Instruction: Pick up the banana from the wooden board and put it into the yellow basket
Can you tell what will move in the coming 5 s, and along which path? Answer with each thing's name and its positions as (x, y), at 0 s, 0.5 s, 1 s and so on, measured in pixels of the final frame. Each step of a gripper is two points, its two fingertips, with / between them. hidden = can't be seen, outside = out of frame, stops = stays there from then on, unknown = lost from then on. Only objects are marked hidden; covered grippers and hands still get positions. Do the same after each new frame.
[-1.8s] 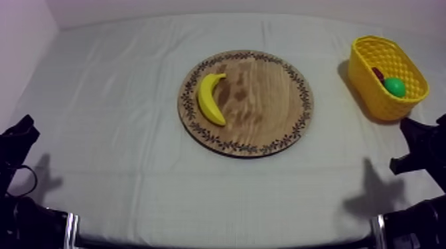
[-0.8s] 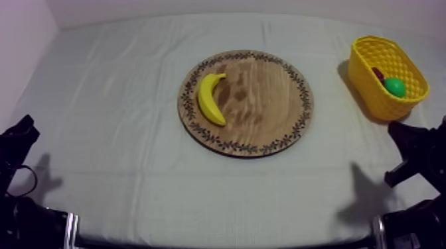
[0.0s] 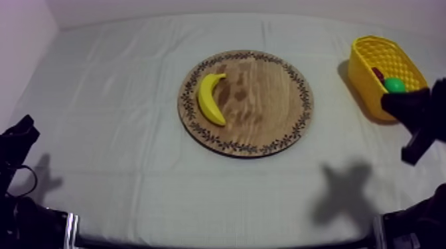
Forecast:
yellow banana: (210, 99) (210, 99) (210, 99) (210, 99) (210, 99) (210, 99) (210, 99) (210, 99) (210, 99) (209, 99) (212, 91)
robot's right gripper: (385, 97)/(385, 97) (352, 26)/(352, 26) (284, 0)/(284, 0) (223, 13)/(223, 13) (201, 30)/(241, 19) (195, 42)/(249, 28) (195, 81)/(243, 66) (187, 93)/(231, 80) (184, 95)/(225, 85) (190, 96)/(220, 88) (197, 92)/(213, 88)

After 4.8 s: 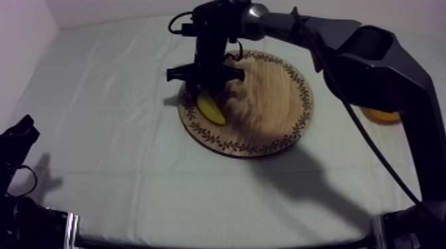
yellow banana: (208, 99) (217, 77) (226, 55) (246, 38) (311, 42) (376, 36) (387, 48) (398, 59) (398, 68) (392, 74) (388, 80)
robot's right gripper: (196, 94)/(214, 89) (197, 85)/(214, 81) (201, 43)/(221, 40) (225, 23)/(247, 21) (291, 33)/(309, 30) (357, 25)/(373, 24) (404, 27)/(418, 26) (397, 45)/(411, 44) (379, 67)/(395, 65) (369, 70)/(402, 67) (379, 60)/(413, 60)

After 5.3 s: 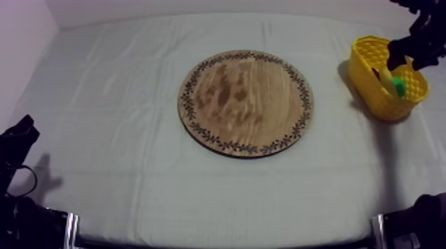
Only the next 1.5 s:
robot's right gripper: (388, 63)/(418, 63) (397, 78)/(419, 77) (407, 112)/(411, 111) (410, 129)/(410, 129)

